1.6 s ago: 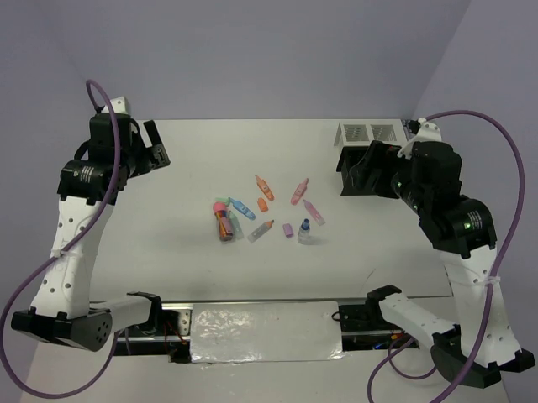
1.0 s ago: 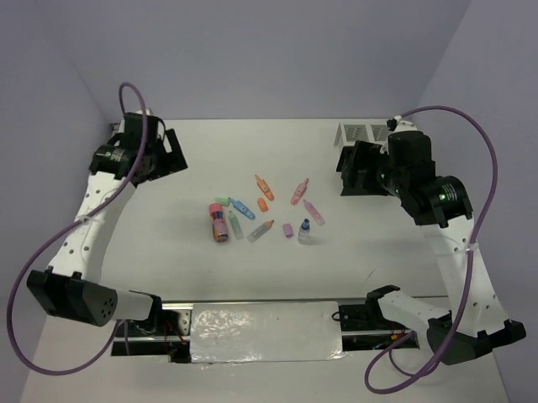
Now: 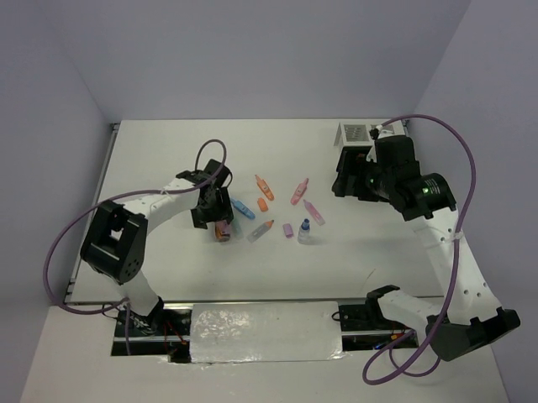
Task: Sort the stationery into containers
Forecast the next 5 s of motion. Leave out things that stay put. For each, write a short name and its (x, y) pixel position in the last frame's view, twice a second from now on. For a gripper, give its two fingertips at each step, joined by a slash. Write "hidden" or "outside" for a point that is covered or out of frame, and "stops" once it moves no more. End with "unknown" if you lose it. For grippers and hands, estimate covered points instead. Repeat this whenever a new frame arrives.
pink-capped tube of markers: (222, 222) (236, 208) (249, 193) (263, 178) (275, 175) (288, 167) hidden hidden hidden (380, 136) (383, 136)
robot's left gripper: (206, 227)/(227, 222) (203, 239)/(219, 235) (242, 176)/(253, 178) (270, 182)/(274, 188) (272, 188)/(276, 195) (233, 176)/(257, 176) (210, 198)/(237, 198) (213, 198)/(239, 199) (214, 198)/(240, 199) (214, 198)/(240, 199) (180, 188)/(208, 180)
robot's right gripper: (335, 187)/(365, 191) (331, 190)/(361, 194) (305, 164)/(326, 173) (273, 155)/(291, 158) (261, 165)/(270, 164) (340, 123)/(356, 126) (376, 109)/(389, 113) (396, 103)/(409, 109) (388, 110)/(401, 115) (378, 115)/(404, 125) (281, 156)/(309, 153)

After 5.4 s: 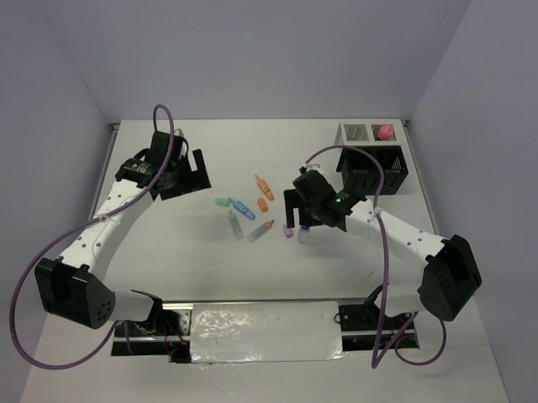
clear bottle with blue cap: (303, 232) (303, 232) (302, 233) (307, 162) (350, 126) (358, 128) (359, 131) (358, 133) (357, 133) stops
robot's left gripper: (181, 192)/(209, 185) (184, 199)/(211, 192) (183, 200)/(211, 193) (183, 199)/(211, 193) (190, 193)/(217, 188) (192, 193)/(219, 189) (193, 194)/(219, 190) (193, 196)/(219, 192) (192, 197)/(219, 194) (192, 198)/(218, 195) (190, 202)/(217, 198)
robot's right gripper: (290, 221)/(317, 218) (293, 225)/(314, 223) (300, 227)/(308, 226) (305, 168)/(312, 168) (347, 115)/(354, 116) (357, 127)/(363, 129) (361, 124)/(368, 126) (360, 130)/(366, 131) (357, 130)/(368, 132) (342, 124)/(370, 129) (306, 216)/(331, 210)

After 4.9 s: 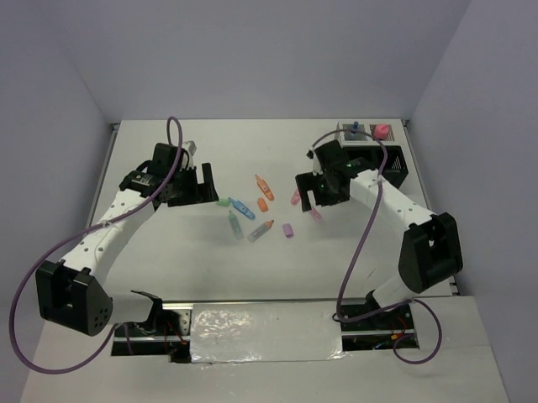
purple highlighter: (314, 212) (314, 212) (316, 213) (323, 214) (332, 219) (344, 228) (334, 223) (306, 204) (278, 185) (271, 183) (267, 181)
purple highlighter cap: (288, 230) (288, 230) (288, 230) (288, 230) (288, 230) (288, 230) (284, 210) (278, 172) (272, 133) (267, 137) (263, 144)
robot's left gripper: (191, 201)/(217, 198) (194, 204)/(220, 200) (194, 208)/(220, 206) (222, 203)/(249, 203) (274, 217)/(298, 216) (277, 228)/(296, 227) (283, 232)/(293, 231) (297, 213)/(305, 213) (272, 121)/(271, 121) (268, 139)/(266, 140) (267, 142)/(266, 143)
robot's right gripper: (304, 210)/(329, 204) (305, 220)/(325, 215) (309, 217)/(319, 214) (314, 225)/(320, 225) (340, 226)/(347, 227) (345, 237)/(352, 237) (345, 239)/(352, 239) (334, 224)/(340, 224) (276, 190)/(278, 189) (266, 190)/(267, 188) (265, 188)/(266, 186)

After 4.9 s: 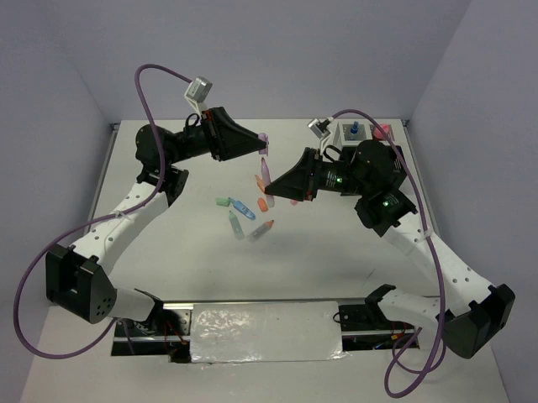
purple highlighter: (267, 182) (266, 176) (261, 167) (256, 157) (255, 154) (254, 151) (253, 153) (252, 158) (252, 161) (260, 140) (272, 135)
purple highlighter cap: (263, 144) (263, 148) (258, 140) (253, 132) (251, 129) (250, 126) (249, 128) (248, 133) (245, 135) (255, 115) (268, 113)
robot's left gripper: (267, 141)/(266, 143) (267, 144)/(265, 145) (261, 139)/(259, 140) (261, 138)/(260, 141) (262, 143)/(261, 146) (261, 141)/(260, 145) (258, 145)/(254, 152) (256, 152)/(252, 160) (259, 151)/(255, 159) (258, 123)/(261, 143) (250, 111)/(259, 125)
robot's right gripper: (265, 188)/(266, 187) (264, 182)/(264, 180) (256, 169)/(257, 167) (253, 161)/(255, 157) (254, 159)/(256, 155) (253, 159)/(254, 154) (255, 168)/(248, 154) (250, 165)/(239, 157) (249, 176)/(245, 173) (249, 153)/(247, 149) (266, 143)/(269, 139)

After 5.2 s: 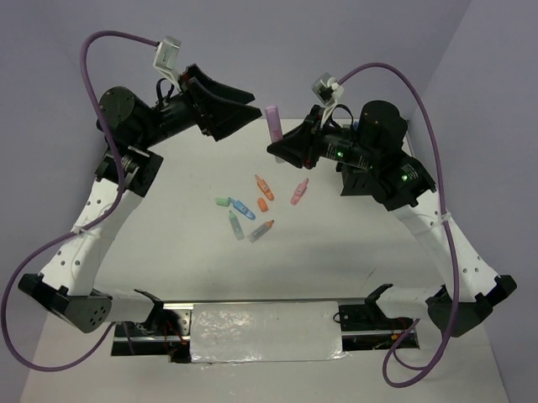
purple highlighter: (277, 138) (272, 143) (270, 140) (268, 139) (279, 151) (294, 168) (309, 185) (297, 174) (287, 173) (317, 147) (340, 140)
purple highlighter cap: (272, 117) (268, 121) (267, 119) (267, 117) (275, 132) (286, 151) (297, 171) (283, 160) (271, 156) hidden hidden
robot's left gripper: (254, 97)/(261, 110) (267, 101)/(269, 108) (272, 109)/(273, 111) (276, 108)/(277, 110) (271, 112)/(273, 115) (268, 115)/(270, 118) (291, 159)/(292, 162) (275, 141)/(277, 142) (274, 153)/(273, 157) (300, 115)/(304, 117) (337, 142)/(342, 143)
robot's right gripper: (268, 147)/(271, 143) (265, 152)/(268, 148) (262, 149)/(265, 145) (262, 145)/(265, 142) (254, 148)/(256, 145) (264, 142)/(266, 140) (279, 87)/(279, 87) (317, 98)/(325, 88) (294, 161)/(290, 141) (386, 130)/(413, 149) (412, 186)/(439, 209)

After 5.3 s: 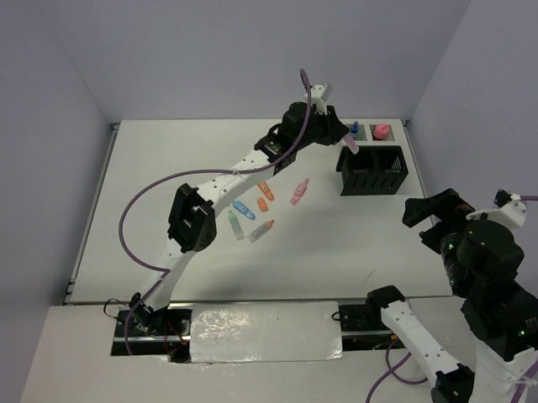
purple highlighter: (350, 142) (361, 154) (359, 165) hidden (353, 164) stops
purple highlighter cap: (344, 134) (362, 149) (363, 159) hidden (351, 155) stops
robot's left gripper: (343, 129)/(348, 130) (348, 136)/(355, 137) (327, 132)/(351, 134) (167, 178)/(199, 171) (131, 249)/(163, 239) (132, 240)/(165, 230) (131, 240)/(165, 230) (134, 238)/(167, 230) (139, 231)/(172, 224) (143, 225)/(175, 219) (127, 221)/(159, 212)
robot's right gripper: (410, 198)/(438, 219) (405, 200)/(434, 220) (377, 186)/(407, 201) (315, 173)/(341, 181) (271, 175)/(298, 179) (266, 167)/(292, 172) (257, 165)/(283, 169) (255, 166)/(282, 170) (254, 163)/(280, 167) (249, 156)/(277, 159) (250, 157)/(277, 161)

